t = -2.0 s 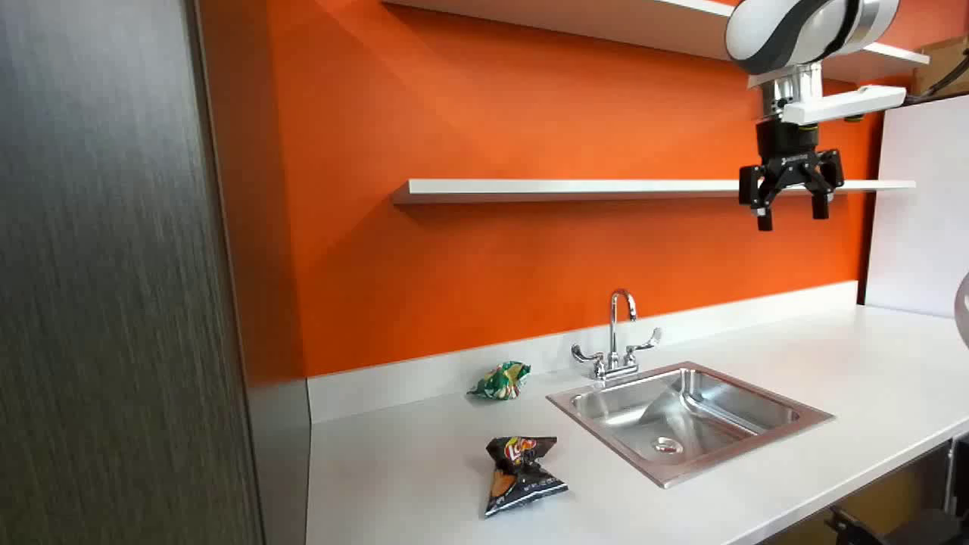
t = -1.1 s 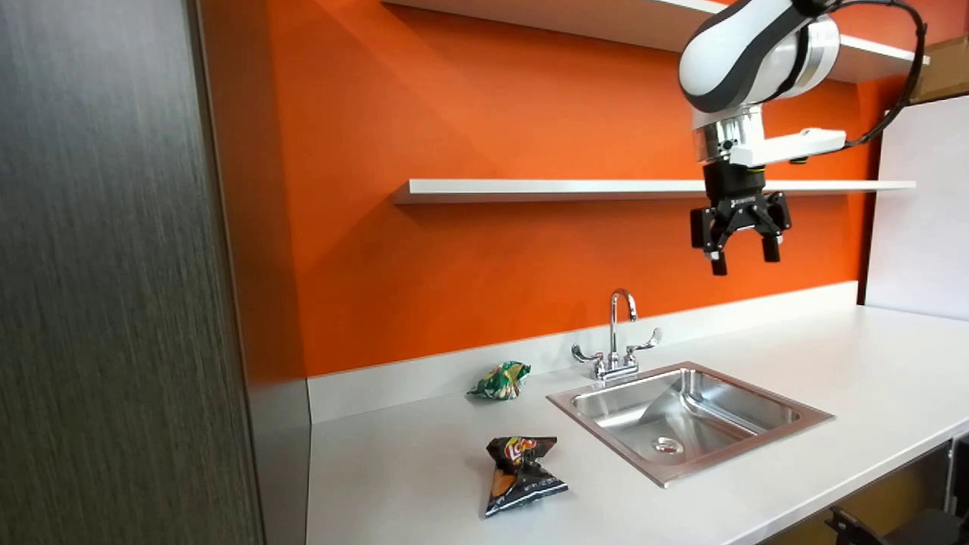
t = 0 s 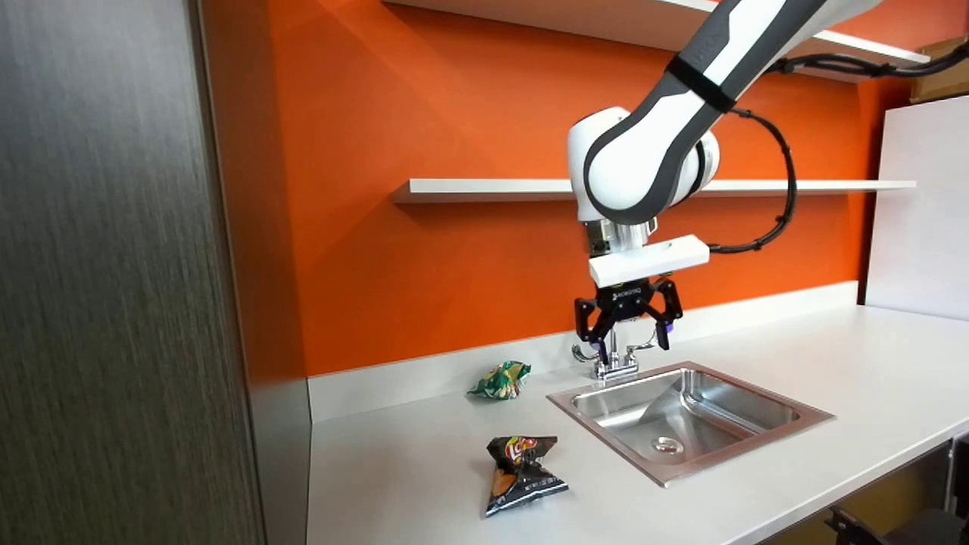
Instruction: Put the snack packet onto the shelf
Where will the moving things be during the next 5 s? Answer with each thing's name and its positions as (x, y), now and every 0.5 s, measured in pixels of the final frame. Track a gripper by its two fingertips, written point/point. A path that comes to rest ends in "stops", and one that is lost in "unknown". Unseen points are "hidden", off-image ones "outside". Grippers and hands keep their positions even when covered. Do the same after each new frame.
gripper: (661, 346)/(608, 361) (628, 388)/(573, 402) (594, 410)/(538, 422) (572, 430)/(517, 441) (558, 442)/(503, 451) (557, 450)/(504, 458) (558, 456)/(505, 465) (558, 460)/(505, 467) (542, 471)/(517, 474) (526, 471)/(526, 471) (528, 469)/(527, 469)

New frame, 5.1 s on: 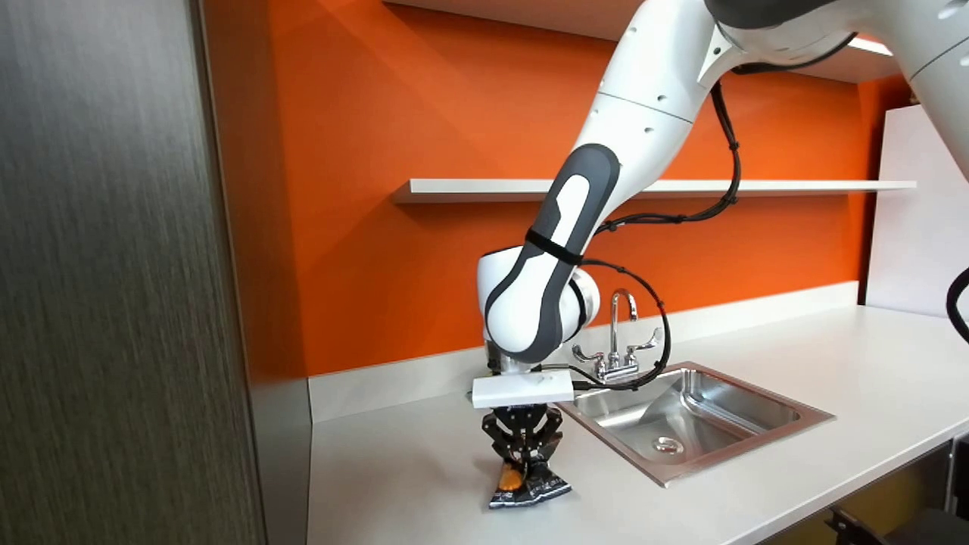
black snack packet: (525, 472) (518, 434) (525, 385) (544, 338) (549, 260) (547, 195) (533, 152) (515, 133) (501, 143) (490, 154) (484, 159)
gripper: (528, 468)/(527, 468) (517, 433)/(517, 433) (524, 380)/(524, 380) (546, 335)/(545, 335) (550, 253)/(550, 253) (550, 190)/(550, 190) (534, 144)/(533, 144) (517, 130)/(517, 130) (502, 137)/(502, 137) (490, 155)/(490, 155) (482, 163)/(481, 163)

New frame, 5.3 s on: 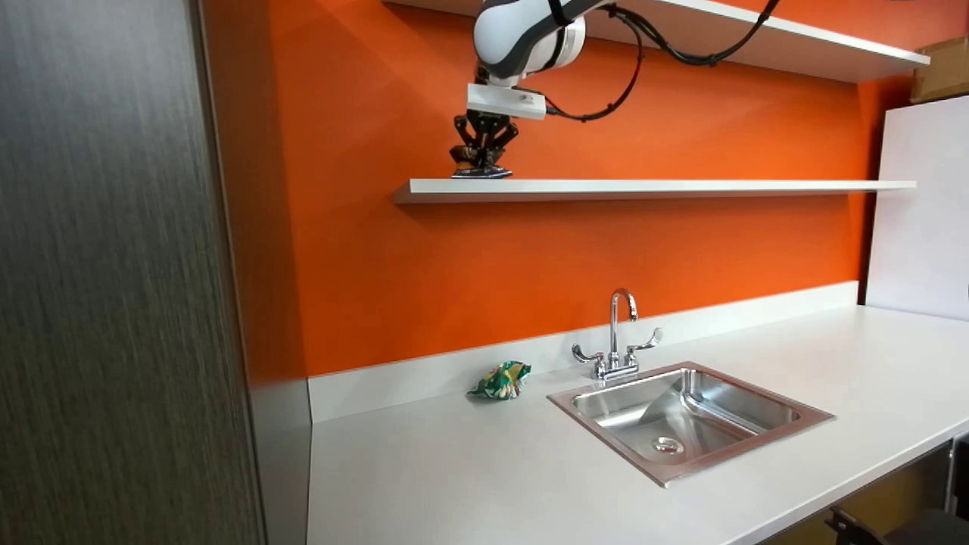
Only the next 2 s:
gripper: (481, 164)/(477, 164) (493, 159)/(466, 157) (513, 142)/(473, 141) (559, 135)/(515, 140) (609, 168)/(565, 174)

